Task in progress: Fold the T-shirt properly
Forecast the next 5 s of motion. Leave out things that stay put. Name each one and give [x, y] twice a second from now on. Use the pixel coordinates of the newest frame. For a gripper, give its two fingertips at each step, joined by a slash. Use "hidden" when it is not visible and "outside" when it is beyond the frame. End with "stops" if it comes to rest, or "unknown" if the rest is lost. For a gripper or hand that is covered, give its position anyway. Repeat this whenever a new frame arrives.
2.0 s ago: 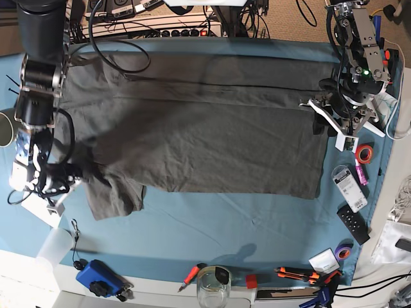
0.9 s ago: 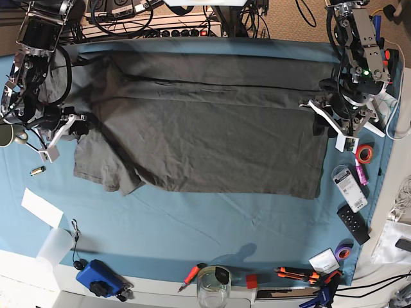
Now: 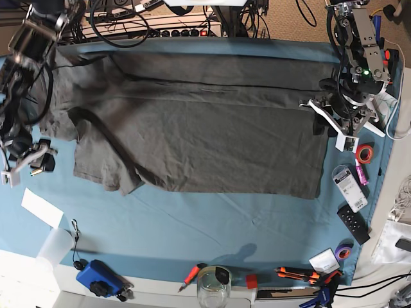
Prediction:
robot's left gripper: [328, 138]/[315, 136] [327, 137]/[315, 136] [327, 138]/[315, 136] [333, 163]/[315, 162] [322, 196]/[306, 198] [327, 198]/[311, 200] [314, 190]/[302, 190] [307, 190]/[306, 190] [302, 191]/[301, 191] [305, 204]/[304, 204] [313, 189]/[312, 189]
robot's right gripper: [56, 162]/[44, 161] [67, 173]/[60, 167] [89, 168]/[82, 162] [89, 167]/[82, 161] [89, 167]/[82, 161] [89, 167]/[82, 161] [89, 167]/[82, 161] [85, 166]/[84, 165] [76, 186]/[76, 185] [66, 198]/[65, 198] [53, 195]/[52, 195]

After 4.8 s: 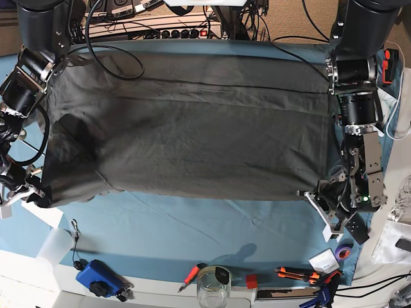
dark grey T-shirt: [186, 126] [186, 121] [185, 117] [185, 112] [185, 108] [185, 101] [185, 97] [185, 94] [184, 92] stops
robot's left gripper: [314, 202]/[313, 202] [314, 187]/[313, 187] [314, 189]/[313, 189] [325, 170]/[324, 170] [324, 160]/[323, 160] [323, 145]/[322, 145] [324, 133]/[323, 132] [325, 134]/[324, 134] [336, 127]/[335, 127] [334, 112]/[333, 112] [325, 105]/[324, 105]
robot's right gripper: [51, 199]/[51, 199] [58, 194]/[57, 194] [53, 193]/[53, 192] [51, 180]/[50, 180] [53, 167]/[52, 167] [45, 154]/[44, 154] [47, 137]/[47, 137] [36, 129]/[36, 129] [39, 118]/[38, 118] [40, 115]/[39, 115] [41, 106]/[41, 106]

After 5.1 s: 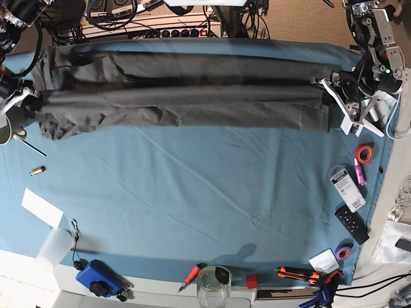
robot's left gripper: [325, 105]/[324, 105] [325, 104]/[324, 104] [332, 106]/[317, 102] [335, 110]/[317, 107] [334, 107]/[316, 105] [332, 106]/[316, 105] [332, 107]/[316, 106] [330, 99]/[314, 98] [318, 98]/[313, 98] [320, 97]/[317, 96] [315, 107]/[312, 106]
robot's right gripper: [42, 102]/[41, 102] [43, 95]/[42, 95] [48, 100]/[40, 98] [37, 101]/[29, 99] [37, 101]/[29, 99] [37, 101]/[29, 99] [45, 106]/[37, 104] [72, 101]/[64, 99] stops

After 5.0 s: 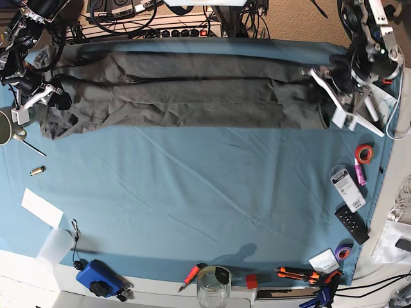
dark grey T-shirt: [181, 90] [173, 90] [155, 90] [141, 90] [136, 90] stops
robot's left gripper: [315, 107]/[312, 106] [284, 99]/[281, 97] [222, 93]/[219, 90] [176, 100]/[174, 97] [151, 96]/[148, 93] [141, 92]/[139, 89] [143, 115]/[141, 112] [137, 109]/[134, 103] [146, 125]/[136, 110] [195, 145]/[195, 144] [260, 159]/[260, 159]
robot's right gripper: [72, 101]/[64, 99] [70, 101]/[62, 99] [65, 101]/[57, 99] [50, 100]/[42, 96] [47, 101]/[39, 97] [42, 101]/[34, 98] stops

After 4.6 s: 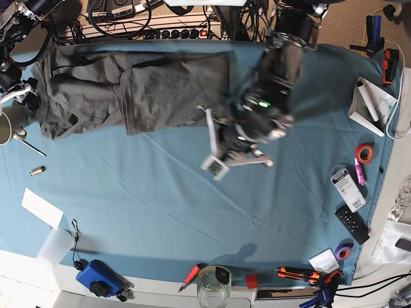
robot's left gripper: [210, 153]/[210, 152] [271, 159]/[270, 158] [320, 144]/[319, 144] [337, 137]/[336, 137] [351, 132]/[351, 132] stops
robot's right gripper: [41, 102]/[33, 99] [42, 106]/[34, 102] [43, 102]/[36, 99] [46, 93]/[37, 89] [31, 98]/[23, 93] [40, 97]/[33, 93] [33, 95]/[23, 90] [40, 92]/[33, 86] [49, 98]/[42, 92] [69, 105]/[62, 100] [71, 100]/[66, 95]

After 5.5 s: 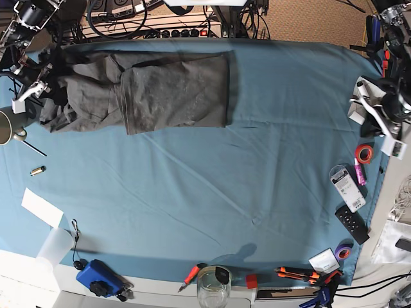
dark grey T-shirt: [136, 90] [140, 95] [145, 98] [149, 99] [163, 94] [175, 95] [179, 95] [183, 94] stops
robot's left gripper: [359, 137]/[359, 136] [392, 131]/[391, 131] [393, 127]/[393, 127] [393, 124]/[393, 124] [384, 125]/[384, 125] [384, 123]/[383, 123] [384, 123]/[383, 123] [384, 124]/[383, 124] [385, 122]/[384, 122] stops
robot's right gripper: [73, 95]/[72, 94] [77, 112]/[76, 111] [80, 123]/[79, 123] [94, 126]/[93, 127] [135, 108]/[134, 109] [173, 105]/[172, 106] [202, 92]/[200, 93] [223, 92]/[216, 99] [238, 92]/[232, 99] [202, 129]/[195, 135] [142, 121]/[134, 125]

